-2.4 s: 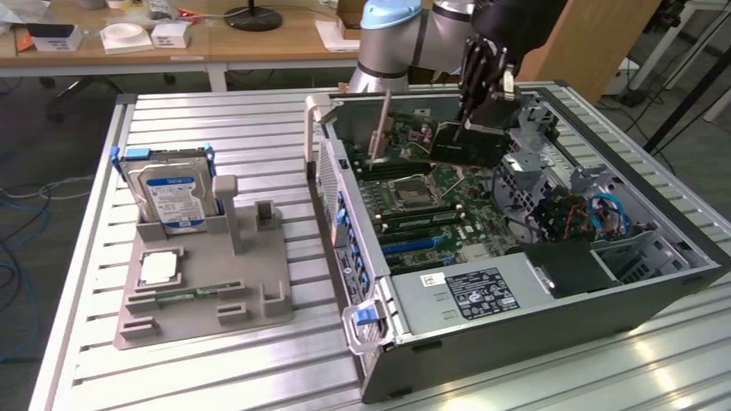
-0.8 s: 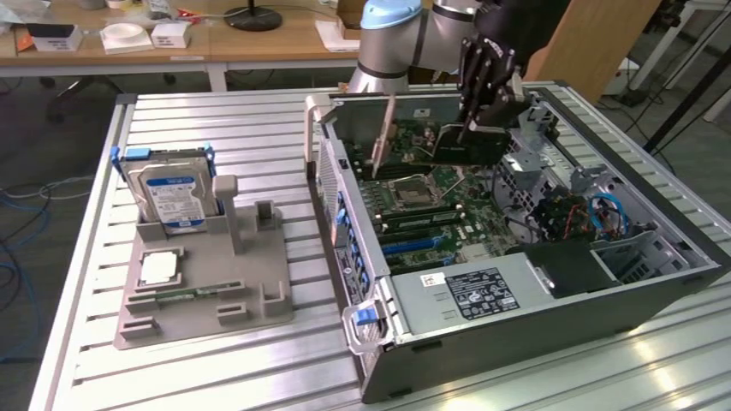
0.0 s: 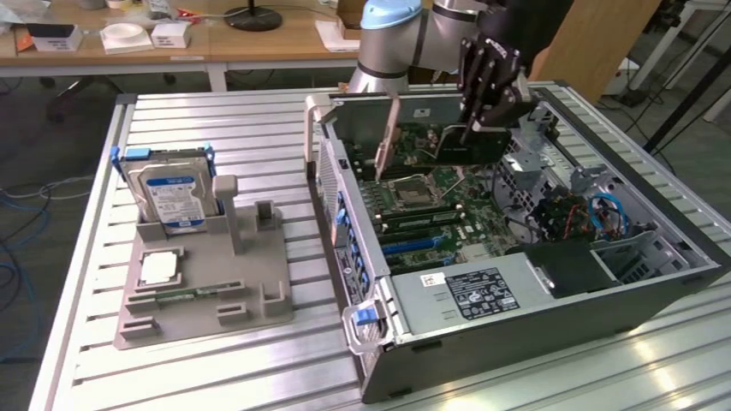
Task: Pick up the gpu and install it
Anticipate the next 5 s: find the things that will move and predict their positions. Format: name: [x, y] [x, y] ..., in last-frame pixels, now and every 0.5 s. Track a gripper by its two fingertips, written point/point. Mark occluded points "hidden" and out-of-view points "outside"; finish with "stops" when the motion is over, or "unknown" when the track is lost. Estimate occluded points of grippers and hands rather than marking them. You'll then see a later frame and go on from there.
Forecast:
graphics card: [444, 145] [444, 146] [444, 147] [443, 148] [442, 153] [440, 159] [438, 164] [437, 167] [436, 168] [436, 171] [435, 175]
gripper: [462, 134]/[467, 143] [462, 135]/[468, 143] [462, 135]/[468, 143] [459, 137]/[466, 146] [457, 142]/[463, 150] [456, 146]/[461, 155] [454, 151]/[460, 160] [453, 156]/[458, 165] [453, 157]/[458, 166] [452, 161]/[457, 169] [450, 165]/[456, 174]

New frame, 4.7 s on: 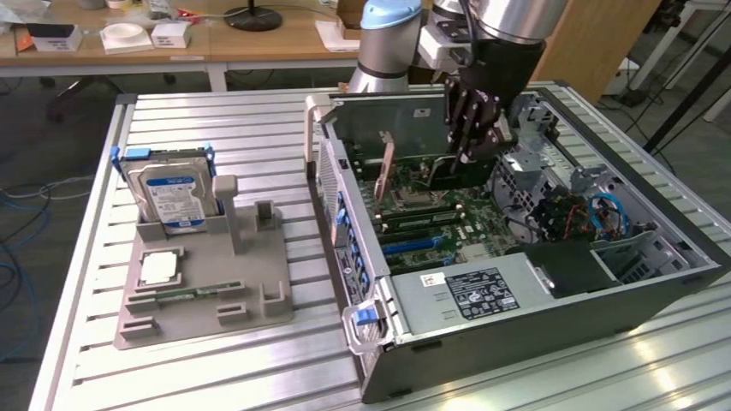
graphics card: [435, 172] [434, 176] [434, 179] [433, 181] [432, 186] [430, 191] [427, 195] [425, 198] [424, 202] [423, 207] [421, 210]
gripper: [451, 163]/[457, 171] [450, 167]/[455, 175] [449, 170]/[454, 178] [449, 171]/[455, 179] [450, 175]/[455, 183] [447, 180]/[452, 189] [443, 185]/[448, 194] [441, 188]/[446, 197] [441, 193]/[446, 201] [440, 197]/[445, 205] [439, 201]/[444, 210]

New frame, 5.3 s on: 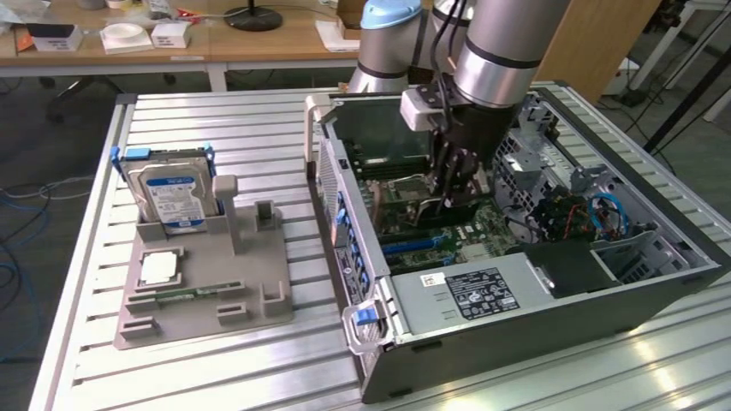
graphics card: [420, 212] [419, 217] [418, 221] [417, 225] [416, 226] [414, 227] stops
gripper: [437, 204]/[442, 213] [435, 208]/[440, 217] [433, 212]/[438, 220] [430, 215]/[435, 224] [429, 217]/[433, 226] stops

